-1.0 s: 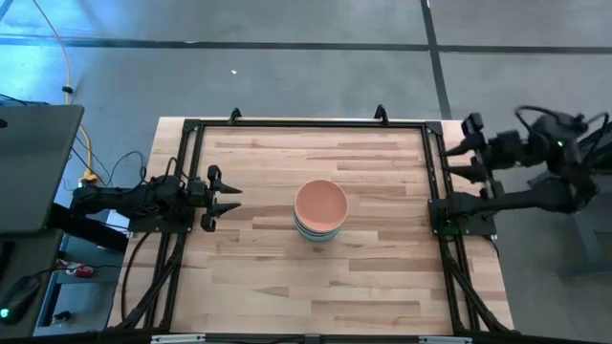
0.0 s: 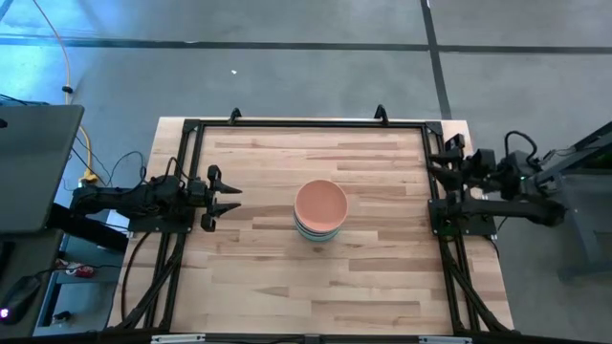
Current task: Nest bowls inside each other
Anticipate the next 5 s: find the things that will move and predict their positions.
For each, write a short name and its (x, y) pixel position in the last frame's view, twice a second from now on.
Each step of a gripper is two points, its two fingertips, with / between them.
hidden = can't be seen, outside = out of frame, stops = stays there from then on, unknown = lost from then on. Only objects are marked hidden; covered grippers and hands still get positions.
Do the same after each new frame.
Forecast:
robot's right gripper: (427, 165)/(427, 156) (416, 174)/(415, 165) (410, 178)/(408, 169) (398, 182)/(397, 174) (392, 190)/(390, 182) (386, 197)/(385, 190) (385, 208)/(384, 200) stops

